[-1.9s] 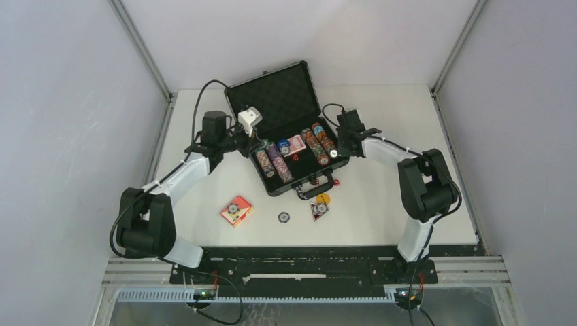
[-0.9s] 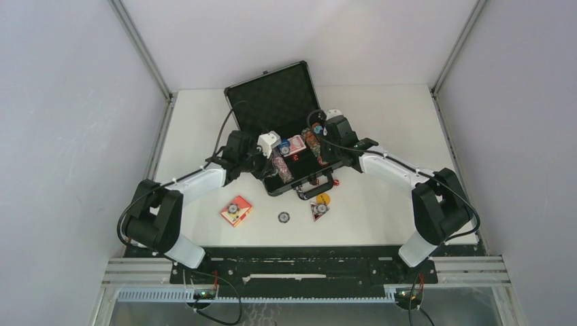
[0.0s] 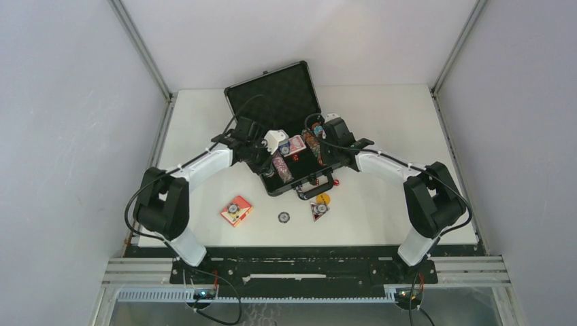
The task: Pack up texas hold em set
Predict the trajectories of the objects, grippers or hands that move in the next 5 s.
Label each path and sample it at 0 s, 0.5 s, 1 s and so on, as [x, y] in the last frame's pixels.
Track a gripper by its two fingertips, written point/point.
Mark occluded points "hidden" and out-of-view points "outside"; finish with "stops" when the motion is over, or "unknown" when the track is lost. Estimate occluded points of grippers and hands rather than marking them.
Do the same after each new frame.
robot's left gripper: [270, 171]/[270, 171] [269, 172]/[269, 172] [273, 170]/[273, 170] [273, 170]/[273, 170] [273, 170]/[274, 171] [272, 168]/[274, 171] [269, 166]/[271, 168] [263, 160]/[265, 162] [244, 136]/[255, 140] [203, 161]/[224, 152] [200, 160]/[219, 148]
robot's right gripper: [323, 158]/[323, 158] [323, 159]/[323, 159] [322, 159]/[322, 159] [322, 159]/[322, 159] [322, 159]/[322, 159] [322, 159]/[322, 159] [322, 159]/[322, 159] [320, 160]/[320, 160] [286, 150]/[286, 150] [263, 165]/[263, 165] [271, 177]/[271, 177]

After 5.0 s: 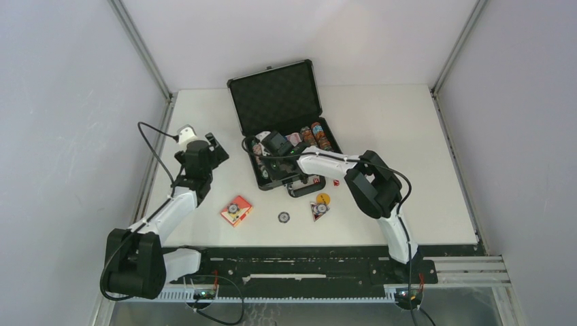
robot's left gripper: [200, 160]/[219, 148] [201, 159]/[220, 147] [202, 158]/[221, 147] [204, 158]/[222, 147] [230, 154]/[252, 149] [228, 165]/[250, 160] stops
robot's right gripper: [271, 177]/[271, 177] [269, 171]/[269, 171] [268, 170]/[268, 170] [272, 161]/[272, 161] [316, 172]/[334, 168] [314, 204]/[330, 199] [309, 211]/[326, 205] stops

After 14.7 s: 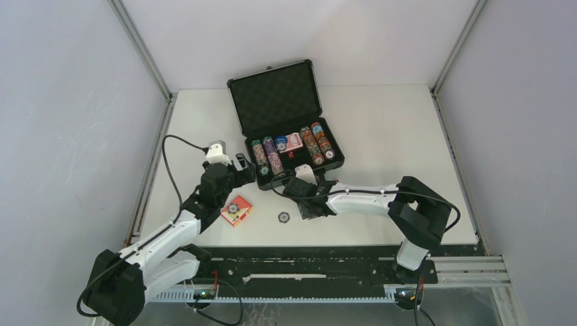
robot's left gripper: [232, 169]/[253, 164] [232, 170]/[253, 165] [235, 172]/[256, 167] [256, 173]/[272, 169] [276, 176]/[289, 174] [295, 186]/[305, 186] [300, 196]/[308, 196] [307, 197]/[314, 197] [311, 200]/[317, 200] [315, 203]/[319, 203] [316, 205]/[319, 206]

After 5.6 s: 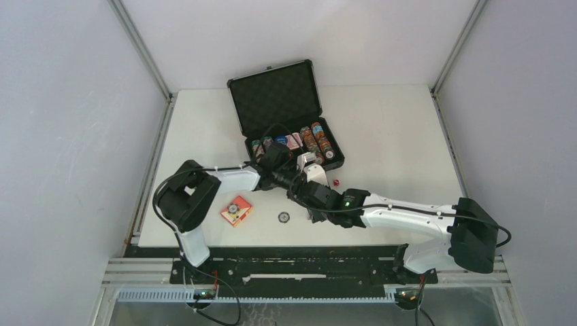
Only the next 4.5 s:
brown and white poker chip: hidden hidden [307, 166] [307, 135] hidden [318, 159] [317, 160] hidden hidden hidden
robot's left gripper: [317, 208]/[319, 208] [319, 208]/[319, 208] [311, 177]/[311, 177] [309, 136]/[309, 136] [320, 142]/[320, 142] [326, 150]/[326, 150] [321, 159]/[321, 159] stops
robot's right gripper: [313, 210]/[322, 205] [314, 210]/[324, 205] [332, 190]/[352, 187] [352, 174]/[371, 175] [348, 180]/[366, 181] [348, 181]/[366, 182] stops

